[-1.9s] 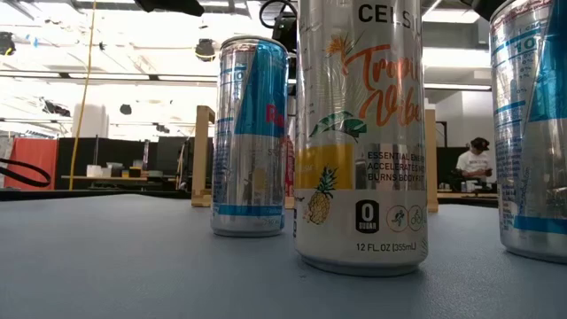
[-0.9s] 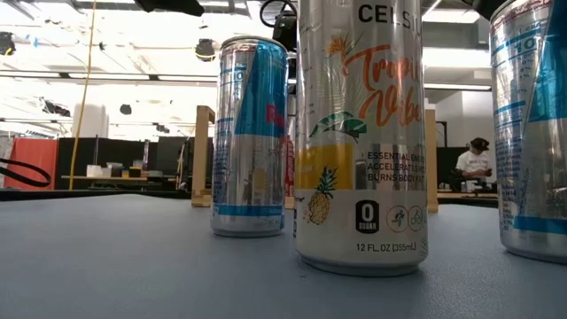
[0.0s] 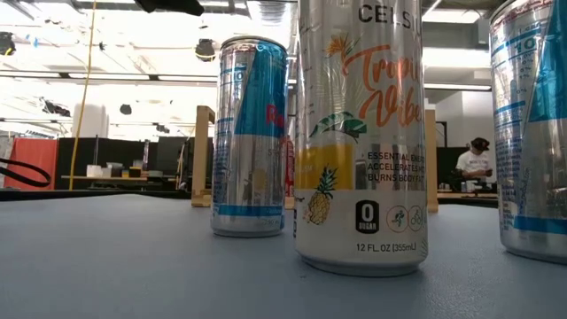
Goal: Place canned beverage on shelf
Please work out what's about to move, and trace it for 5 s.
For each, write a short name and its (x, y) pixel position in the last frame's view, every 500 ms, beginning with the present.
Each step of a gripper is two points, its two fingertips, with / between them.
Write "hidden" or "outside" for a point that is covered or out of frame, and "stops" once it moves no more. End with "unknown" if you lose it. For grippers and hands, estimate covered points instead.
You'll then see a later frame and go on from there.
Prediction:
blue and silver Red Bull can: (540, 125) (540, 125) (540, 125) (540, 125) (540, 125) (540, 125) (540, 125) (540, 125) (528, 123) (498, 118) (469, 114)
right gripper: outside outside outside outside outside outside (481, 34)/(564, 17) (489, 40)/(565, 26) (485, 45)/(552, 35) (462, 46)/(521, 43) (438, 48)/(489, 51)

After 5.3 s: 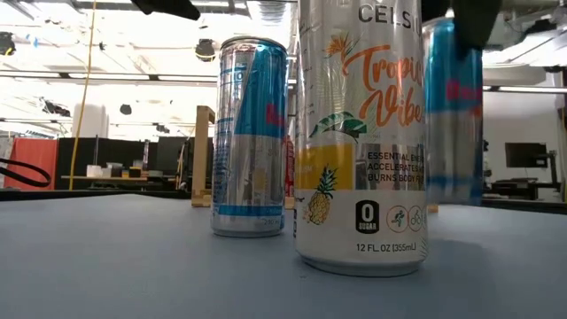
left gripper: (196, 19)/(200, 14) (196, 21)/(201, 16) (199, 26)/(203, 20) (202, 35)/(206, 30) (203, 43)/(207, 37) stops

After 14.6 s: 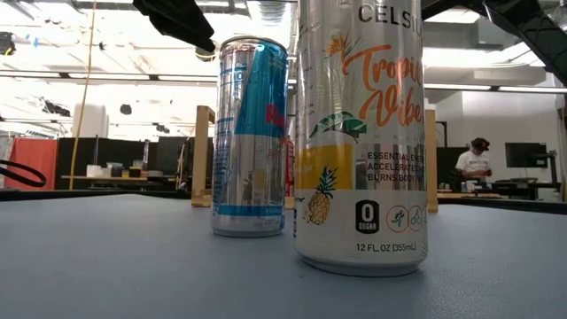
blue and silver Red Bull can: (251, 136) (251, 136) (251, 136) (251, 136) (251, 136) (251, 136) (251, 136) (248, 136) (258, 136) (277, 172) (289, 193)
left gripper: (211, 51)/(215, 46) (211, 51)/(215, 46) (205, 50)/(210, 44) (200, 48)/(205, 43) (195, 48)/(200, 42) (194, 50)/(198, 45) (195, 50)/(199, 45) (195, 50)/(199, 45) (195, 50)/(199, 45) (194, 51)/(198, 46) (193, 46)/(197, 41)
right gripper: outside outside outside outside outside (208, 59)/(295, 66) (208, 71)/(285, 78) (213, 74)/(267, 81) (222, 74)/(268, 79) (252, 81)/(281, 79) (277, 69)/(294, 64)

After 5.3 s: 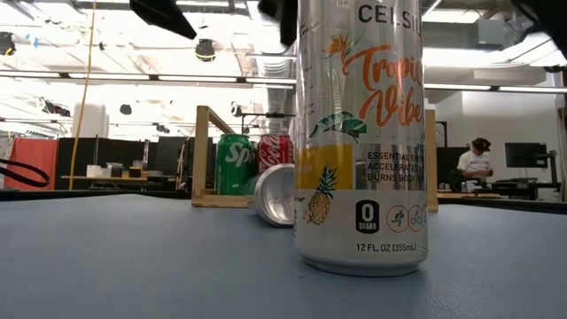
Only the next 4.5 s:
blue and silver Red Bull can: (289, 193) (289, 193) (289, 193) (289, 193) (289, 193) (288, 193) (286, 194) (283, 195) (279, 161) (271, 97)
right gripper: (286, 47)/(304, 42) outside outside outside outside (247, 97)/(265, 119) (247, 153)/(268, 161) (247, 209)/(272, 203) (237, 169)/(263, 161) (227, 83)/(277, 89)

